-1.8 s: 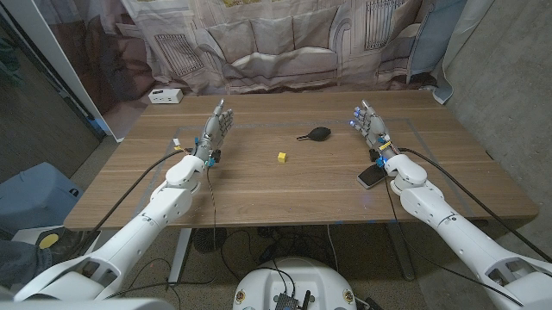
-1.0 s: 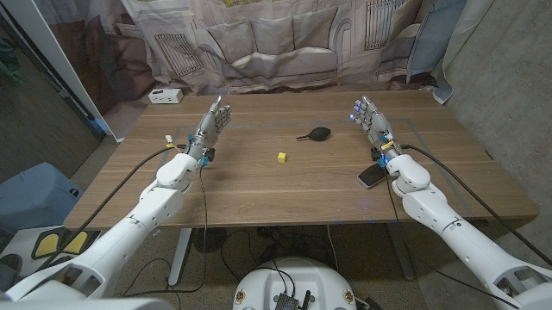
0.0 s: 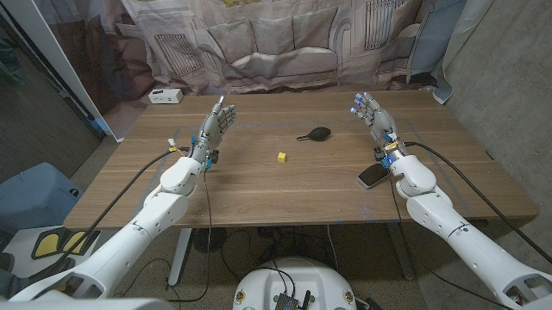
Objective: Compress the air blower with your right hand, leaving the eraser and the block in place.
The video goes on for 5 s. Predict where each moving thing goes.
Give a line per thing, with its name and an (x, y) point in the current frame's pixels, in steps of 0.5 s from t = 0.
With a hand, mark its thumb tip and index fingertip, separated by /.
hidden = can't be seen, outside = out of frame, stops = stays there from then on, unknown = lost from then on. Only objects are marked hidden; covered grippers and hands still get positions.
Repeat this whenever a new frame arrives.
right robot hand: (365, 93)/(358, 96) (361, 93)/(357, 93) (357, 93)/(355, 90) (351, 95)/(355, 88) (346, 97)/(352, 86) (341, 99)/(350, 84) (336, 100)/(347, 83) (333, 101)/(343, 82) (330, 101)/(339, 81) (327, 103)/(335, 82) (323, 104)/(330, 84)

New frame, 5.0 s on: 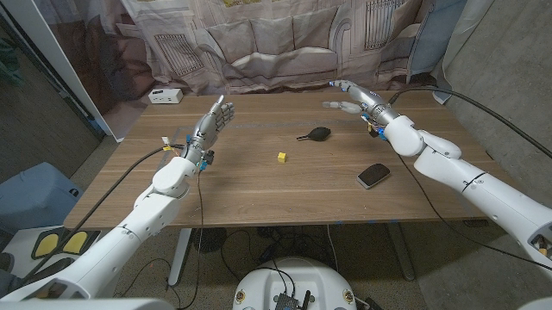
right robot hand: (323, 104)/(330, 84) (321, 106)/(327, 85) (321, 108)/(324, 87) (320, 111)/(322, 89) (318, 116)/(319, 93) (317, 119)/(317, 96) (317, 121)/(316, 97) (318, 124)/(314, 99) (318, 129)/(313, 102) (316, 133)/(311, 107) (316, 135)/(310, 110)

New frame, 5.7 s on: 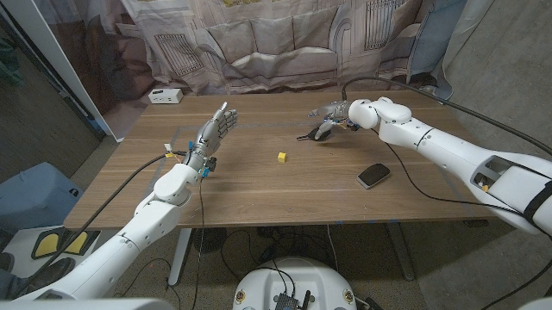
black rubber air blower: (317, 134) (317, 134) (317, 134) (317, 134) (317, 134) (317, 134) (317, 134) (317, 133) (318, 129) (319, 124) (320, 117)
right robot hand: (316, 138)/(308, 115) (317, 139)/(309, 118) (319, 140)/(311, 121) (319, 141)/(312, 124) (320, 142)/(314, 126) (321, 142)/(316, 126) (320, 142)/(316, 126) (320, 141)/(316, 125) (321, 137)/(317, 121) (322, 132)/(319, 115) (322, 125)/(319, 109)

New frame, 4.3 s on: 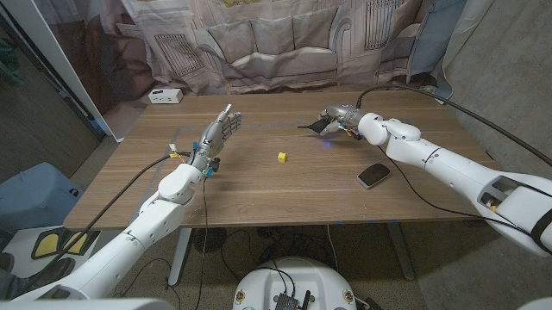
black rubber air blower: (319, 127) (319, 120) (320, 113) (321, 106) (323, 99) (324, 96) (325, 93) stops
right robot hand: (322, 134)/(318, 118) (322, 128)/(319, 112) (322, 121)/(320, 105) (322, 114)/(321, 98) (324, 107)/(323, 91) (325, 104)/(323, 88) (326, 100)/(323, 86) (327, 99)/(325, 86) stops

